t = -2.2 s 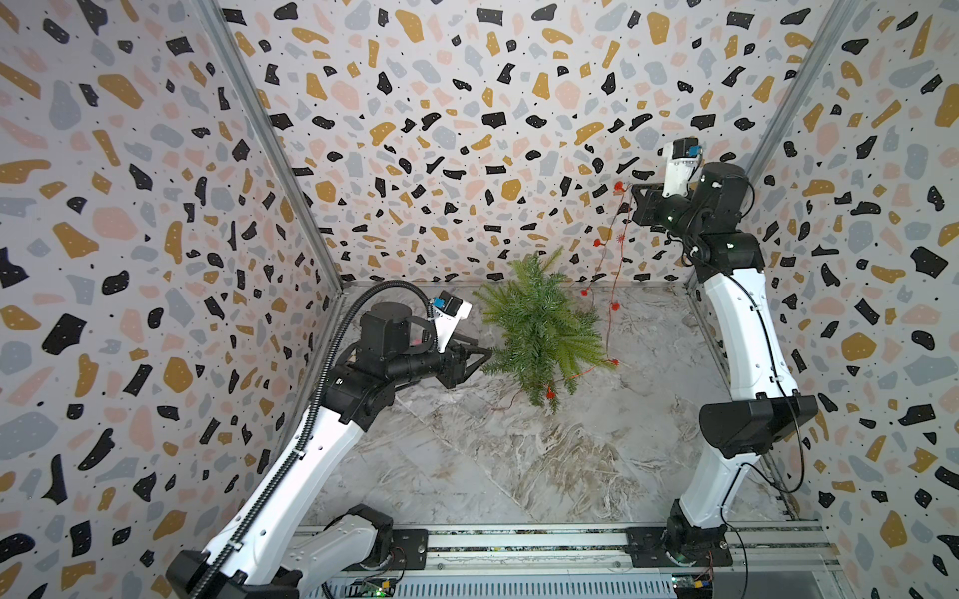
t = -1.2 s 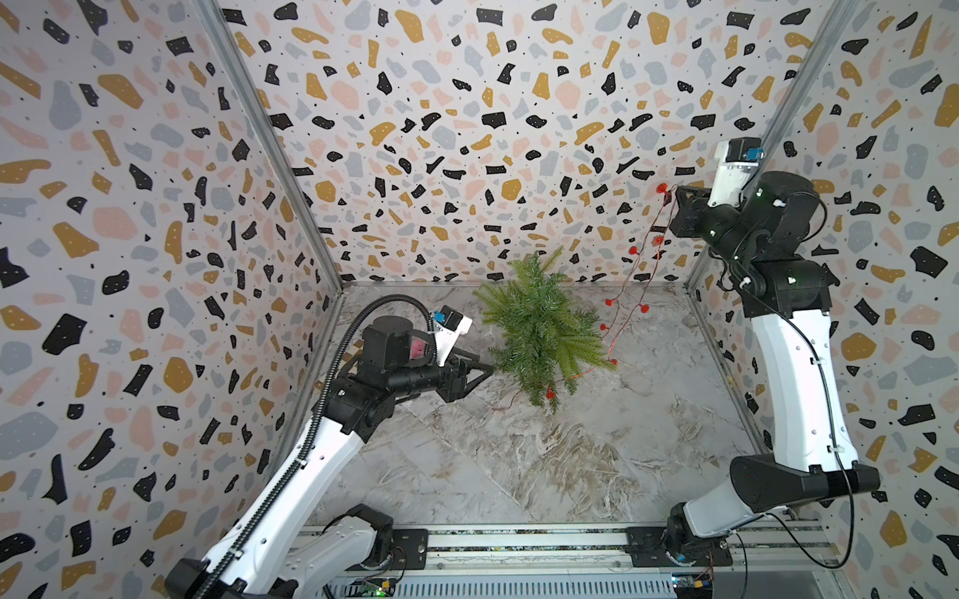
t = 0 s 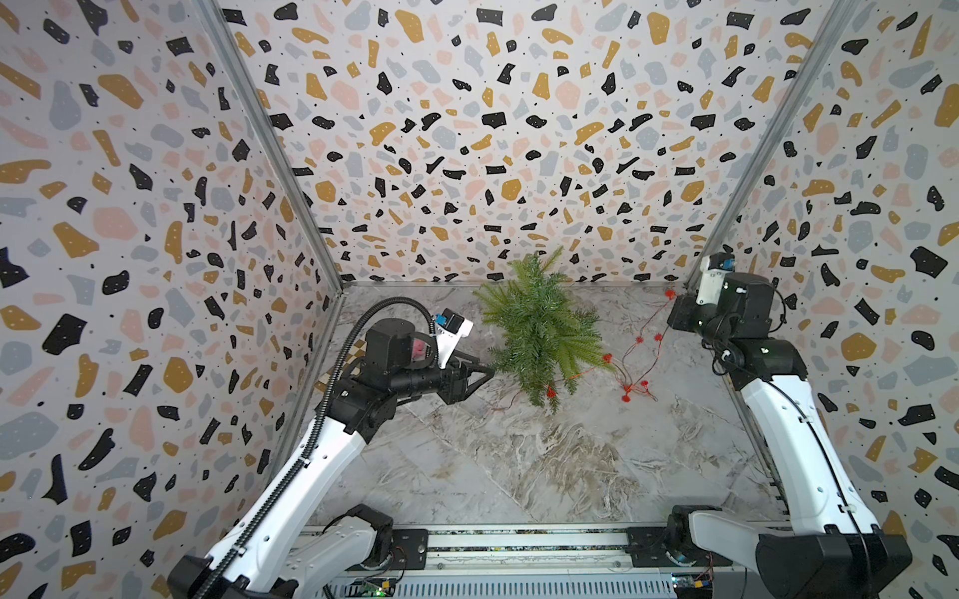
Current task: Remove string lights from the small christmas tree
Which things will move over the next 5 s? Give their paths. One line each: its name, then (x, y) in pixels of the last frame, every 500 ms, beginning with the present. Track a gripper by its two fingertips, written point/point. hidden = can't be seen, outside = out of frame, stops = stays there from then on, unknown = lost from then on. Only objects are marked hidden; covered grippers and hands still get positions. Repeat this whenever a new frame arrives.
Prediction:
red string lights: (625, 367) (617, 378) (616, 382) (616, 383) (615, 383) (615, 383) (614, 382) (613, 380) stops
robot's left gripper: (480, 362)/(493, 373) (480, 366)/(493, 376) (483, 373)/(496, 385) (490, 387)/(500, 402) (494, 397)/(502, 413) stops
robot's right gripper: (679, 298)/(680, 299) (659, 335)/(662, 337) (644, 351)/(660, 358) (611, 392)/(629, 392) (601, 395)/(619, 395) (604, 381)/(620, 380) (611, 378)/(614, 378) (616, 355)/(617, 355) (616, 337)/(617, 337) (620, 329)/(621, 329) (624, 330)/(625, 330)

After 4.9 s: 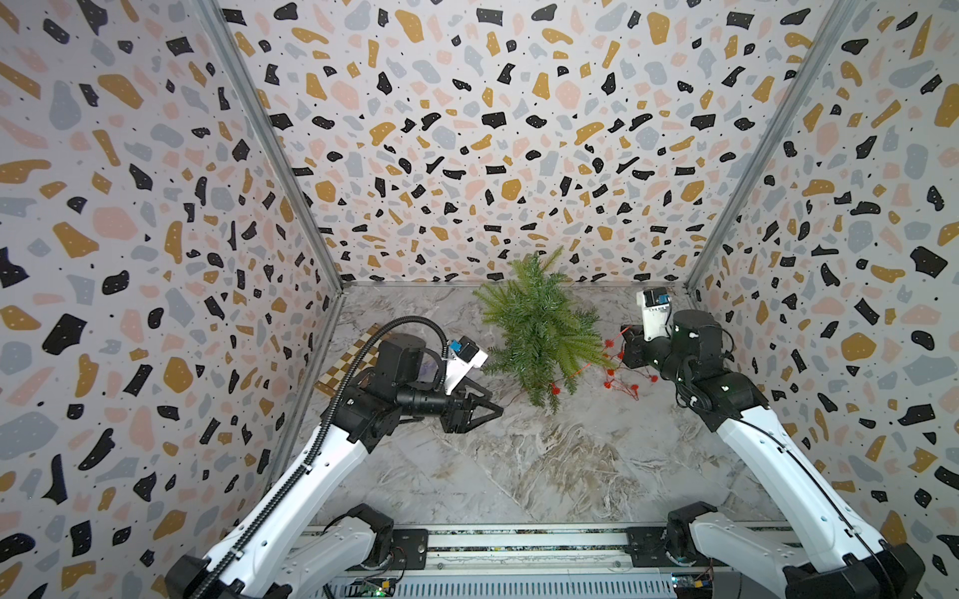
red string lights: (613, 371) (605, 382) (602, 390) (602, 394) (598, 400) (594, 400) (592, 399) (587, 400) (582, 401) stops
robot's left gripper: (492, 397)/(501, 412) (492, 396)/(501, 411) (491, 396)/(501, 411) (491, 394)/(501, 409) (491, 394)/(501, 407) (493, 406)/(505, 415) (517, 393)/(523, 416) (556, 386)/(556, 410) (564, 367)/(566, 393) (572, 358)/(573, 374) (571, 361)/(571, 362)
robot's right gripper: (622, 328)/(623, 328) (628, 340)/(628, 340) (627, 355)/(628, 355) (623, 368)/(623, 368) (613, 378)/(614, 378) (603, 381)/(603, 380) (595, 361)/(596, 360) (596, 347)/(596, 346) stops

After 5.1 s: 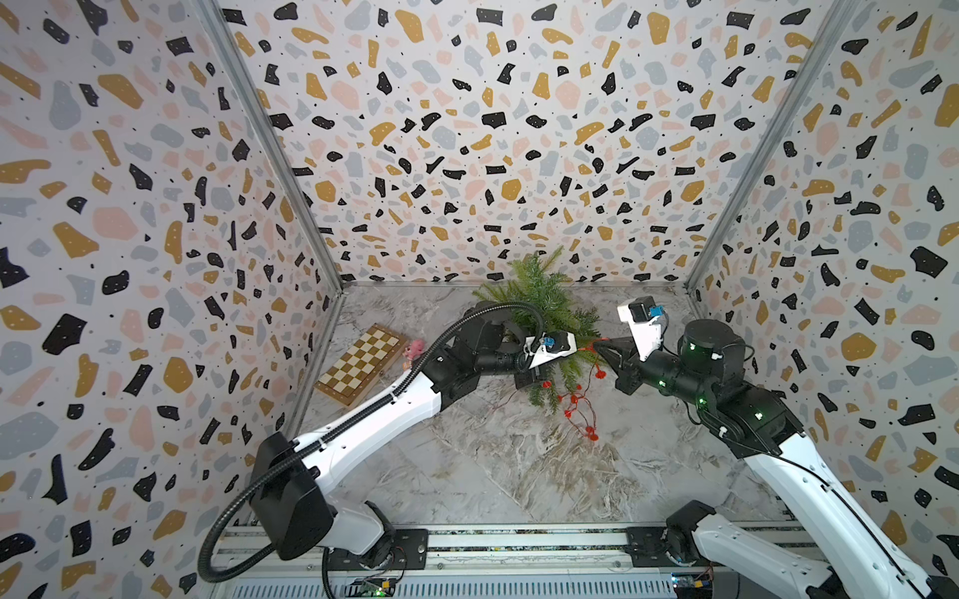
red string lights: (578, 398) (576, 397) (572, 396) (570, 400) (578, 403) (596, 398) (607, 388) (608, 379) (613, 383) (617, 386) (623, 389)
robot's left gripper: (568, 358)/(568, 359) (555, 355)/(555, 356) (534, 351)/(534, 352) (530, 369)/(530, 371) (571, 389)/(571, 390) (614, 388)/(614, 399) (596, 363)/(602, 394) (545, 364)/(558, 392) (514, 362)/(530, 389) (506, 363)/(523, 389) (492, 368)/(510, 392)
robot's right gripper: (593, 345)/(594, 344) (591, 344)/(591, 343) (585, 348)/(585, 347) (577, 349)/(578, 349) (602, 339)/(603, 339) (650, 332)/(651, 332) (678, 335)/(679, 335) (658, 305)/(659, 305) (653, 286)/(653, 286) (675, 305)/(676, 305) (707, 329)/(707, 329)

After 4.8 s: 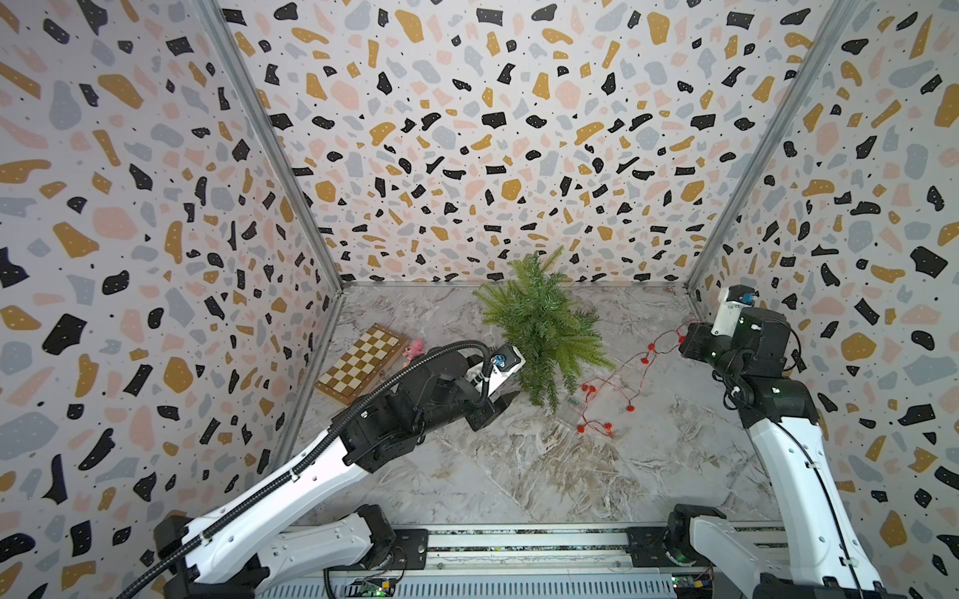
robot's left gripper: (499, 366)/(516, 391) (491, 374)/(508, 397) (489, 385)/(507, 407) (491, 388)/(509, 410) (490, 385)/(508, 405) (487, 380)/(505, 396) (485, 381)/(504, 397) (457, 373)/(480, 381) (392, 364)/(419, 361) (380, 373)/(403, 371) (387, 381)/(411, 380)
robot's right gripper: (691, 326)/(692, 326) (695, 347)/(701, 351) (699, 355)/(730, 374) (661, 343)/(695, 353) (649, 374)/(677, 377) (628, 374)/(659, 369) stops

